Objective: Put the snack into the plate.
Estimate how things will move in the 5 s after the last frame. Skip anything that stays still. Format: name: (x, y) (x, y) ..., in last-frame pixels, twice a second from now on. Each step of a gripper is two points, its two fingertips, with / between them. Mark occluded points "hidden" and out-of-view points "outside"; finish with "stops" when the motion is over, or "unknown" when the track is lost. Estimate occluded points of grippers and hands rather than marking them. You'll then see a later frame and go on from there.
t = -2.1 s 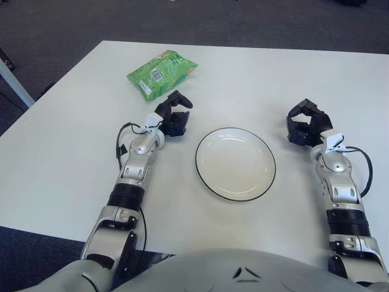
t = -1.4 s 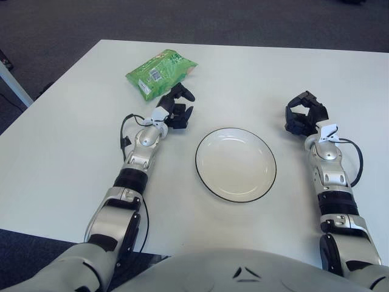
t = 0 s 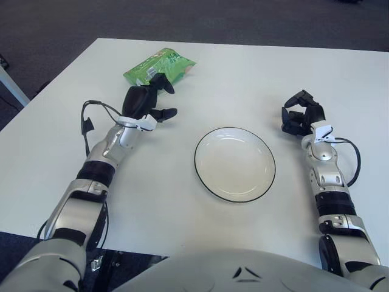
left gripper: (176, 111)/(173, 93) (175, 95)/(170, 77) (174, 80)/(168, 60) (176, 77)/(169, 58) (172, 82)/(165, 55) (171, 85)/(160, 59) (172, 88)/(158, 61) (172, 90)/(157, 62) (172, 93)/(156, 64) (171, 91)/(159, 66) (164, 96)/(158, 72)
right gripper: (283, 108)/(285, 106) (282, 108)/(284, 107) (281, 109)/(283, 108) (280, 109)/(283, 108) (281, 109)/(283, 108) (281, 110)/(283, 109) (280, 111)/(282, 110) (280, 112)/(282, 111) (279, 113)/(281, 112) stops

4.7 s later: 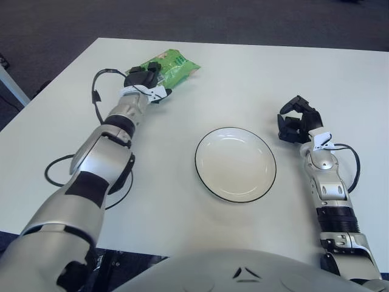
green snack bag: (163, 72) (162, 76) (162, 79) (162, 79) (162, 79) (162, 79) (162, 79) (159, 78) (156, 78) (152, 79) (157, 80)
left gripper: (171, 91)/(160, 67) (159, 100)/(156, 75) (149, 109)/(152, 83) (154, 110)/(157, 82) (174, 97)/(172, 67) (181, 92)/(178, 62) (188, 87)/(183, 56) (186, 87)/(178, 57) (182, 90)/(171, 60) (181, 92)/(169, 63) (186, 88)/(176, 65)
right gripper: (278, 115)/(281, 113) (278, 116)/(280, 114) (278, 117)/(280, 116) (278, 117)/(280, 116) (278, 117)/(280, 116) (278, 117)/(280, 115) (278, 117)/(280, 115) (279, 118)/(281, 116) (280, 120)/(282, 118) (280, 122)/(282, 120) (280, 123)/(282, 122)

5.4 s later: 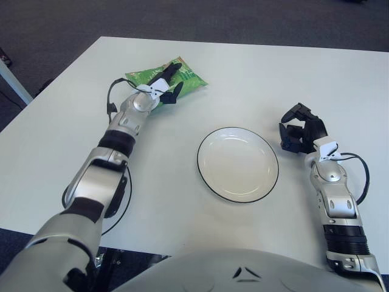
green snack bag: (165, 83) (173, 97) (179, 110) (179, 111) (179, 111) (181, 110) (185, 108) (187, 106) stops
left gripper: (182, 82)/(181, 64) (179, 96)/(185, 75) (176, 106)/(188, 79) (182, 109)/(187, 73) (187, 109)/(186, 66) (190, 106)/(188, 66) (192, 102)/(190, 68) (193, 100)/(193, 79) stops

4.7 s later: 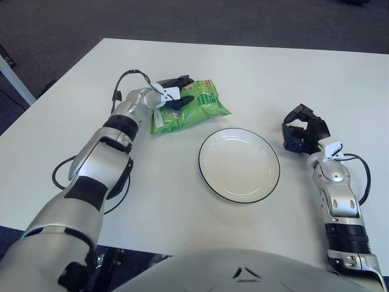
green snack bag: (188, 106) (187, 105) (186, 103) (186, 103) (186, 103) (187, 103) (187, 103) (188, 103) (189, 101) (191, 100) (192, 99)
left gripper: (193, 97)/(193, 81) (193, 96)/(191, 77) (192, 95)/(189, 72) (192, 97)/(190, 71) (192, 100)/(193, 73) (193, 103)/(196, 74) (191, 108)/(194, 79) (191, 112)/(194, 82) (194, 115)/(197, 83) (196, 117)/(199, 85) (194, 117)/(200, 87)

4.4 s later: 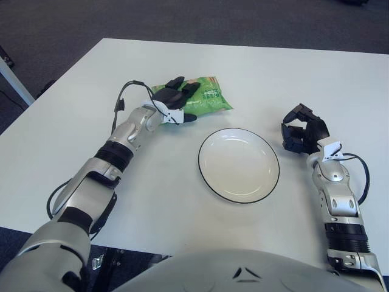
green snack bag: (191, 100) (192, 99) (193, 98) (192, 97) (189, 88) (198, 76) (217, 85) (235, 115) (242, 140) (242, 156) (241, 155)
left gripper: (196, 117)/(199, 85) (194, 117)/(200, 87) (192, 116)/(200, 89) (189, 114)/(198, 90) (186, 104)/(194, 80) (193, 92)/(201, 65) (205, 101)/(217, 72) (213, 126)/(233, 100) (219, 148)/(243, 126) (221, 164)/(248, 147) (224, 165)/(249, 149)

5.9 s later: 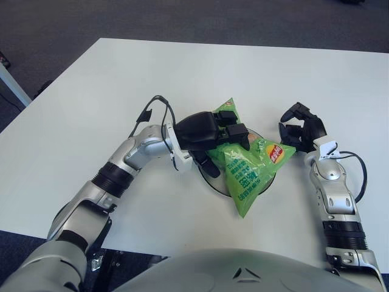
left gripper: (218, 176)/(249, 150) (215, 174)/(259, 141) (198, 171)/(260, 130) (181, 153)/(253, 93) (176, 129)/(233, 60) (170, 99)/(196, 38) (162, 90)/(179, 52) (161, 90)/(177, 63) (162, 86)/(176, 70) (165, 85)/(178, 80) (177, 93)/(185, 98)
right gripper: (280, 123)/(281, 121) (278, 123)/(280, 120) (278, 122)/(280, 120) (279, 123)/(281, 122) (278, 123)/(280, 121) (278, 124)/(281, 121) (278, 124)/(281, 121) (280, 123)/(282, 121) (286, 120)/(284, 121) (290, 117)/(286, 121) (290, 118)/(291, 118)

